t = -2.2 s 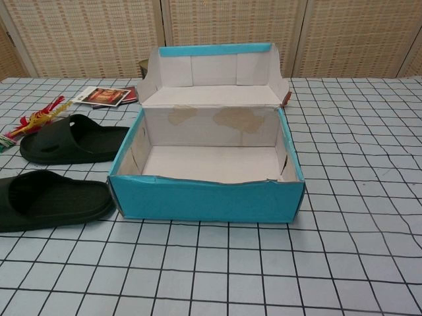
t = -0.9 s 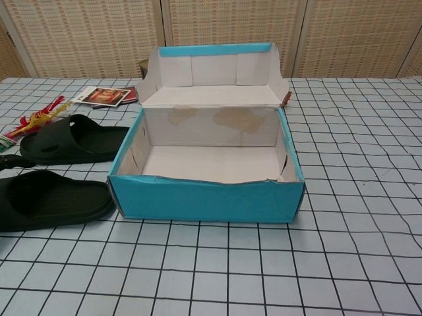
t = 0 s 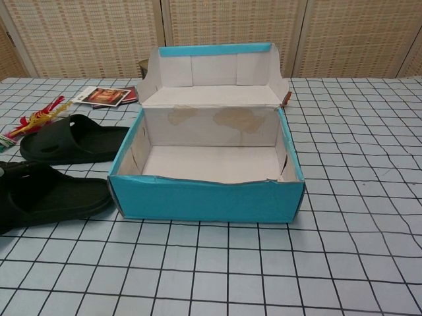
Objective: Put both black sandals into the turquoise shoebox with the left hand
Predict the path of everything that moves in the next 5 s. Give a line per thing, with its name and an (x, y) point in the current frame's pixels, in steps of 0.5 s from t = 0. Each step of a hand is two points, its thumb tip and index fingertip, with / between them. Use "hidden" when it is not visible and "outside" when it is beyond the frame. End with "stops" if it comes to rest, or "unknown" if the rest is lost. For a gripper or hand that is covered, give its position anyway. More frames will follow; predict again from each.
black sandal: (37, 197) (31, 197) (28, 178) (47, 135) (138, 97) (206, 97) (206, 111) (202, 128) (194, 143) (184, 156) (192, 161)
black sandal: (80, 141) (80, 141) (80, 141) (80, 141) (80, 141) (80, 141) (80, 141) (80, 141) (76, 141) (69, 140) (69, 140)
turquoise shoebox: (209, 140) (209, 140) (208, 140) (208, 140) (208, 140) (208, 140) (206, 140) (204, 142) (196, 143) (186, 144) (193, 146)
five-fingered robot hand: (8, 209)/(47, 172) (3, 209)/(41, 178) (0, 192)/(31, 163) (17, 155)/(44, 119) (104, 129)/(139, 79) (179, 120)/(206, 79) (185, 131)/(208, 97) (183, 146)/(205, 114) (175, 160)/(198, 130) (169, 172)/(189, 143) (174, 178)/(201, 142)

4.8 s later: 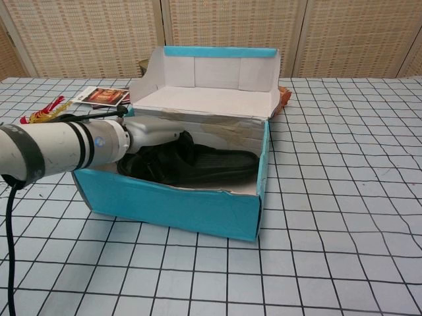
black sandal: (185, 164) (201, 157) (200, 165) stops
black sandal: (69, 140) (69, 140) (69, 140) (69, 140) (69, 140) (68, 140) (64, 140) (62, 135) (64, 115) (78, 79) (136, 92)
turquoise shoebox: (187, 145) (202, 149) stops
five-fingered robot hand: (171, 180)/(191, 151) (178, 175)/(218, 129) (186, 169)/(221, 121) (158, 100)/(183, 52) (79, 119)/(101, 77) (67, 149)/(90, 112) (65, 150)/(86, 116) (63, 146)/(80, 119) (60, 126)/(74, 100) (66, 89)/(83, 66) (114, 105)/(138, 79)

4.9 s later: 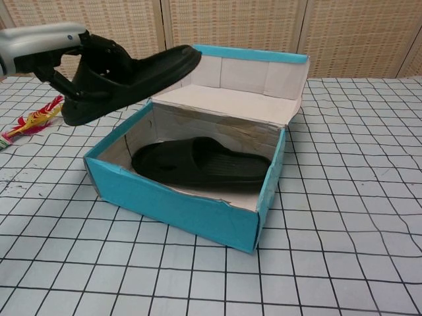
black sandal: (200, 165) (200, 165) (200, 165) (198, 165) (189, 160) (179, 159) (175, 160) (181, 161) (185, 162) (185, 162) (156, 181)
black sandal: (125, 84) (179, 124) (195, 137) (191, 155) (179, 161) (170, 167) (165, 172) (172, 172) (176, 165) (173, 171) (132, 205)
turquoise shoebox: (202, 147) (202, 147) (202, 147) (200, 147) (191, 142) (183, 140) (180, 140) (185, 144) (185, 145) (185, 146) (151, 176)
five-fingered robot hand: (105, 96)/(129, 72) (146, 139)/(177, 107) (162, 149)/(193, 120) (164, 170)/(189, 138) (157, 179)/(182, 148) (150, 185)/(177, 156) (147, 190)/(179, 154) (149, 189)/(194, 141) (155, 177)/(196, 130) (149, 181)/(193, 130) (137, 186)/(183, 136)

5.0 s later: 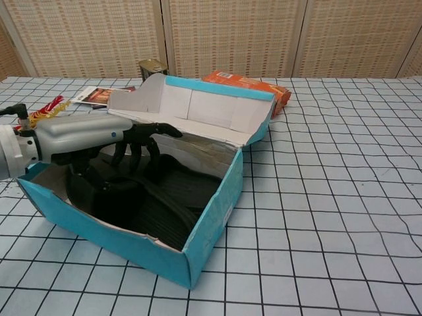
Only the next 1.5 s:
black sandal: (132, 205) (131, 204) (130, 195) (129, 196)
five-fingered robot hand: (137, 186)/(183, 136) (139, 181)/(183, 132) (139, 157)/(186, 94) (117, 151)/(164, 88)

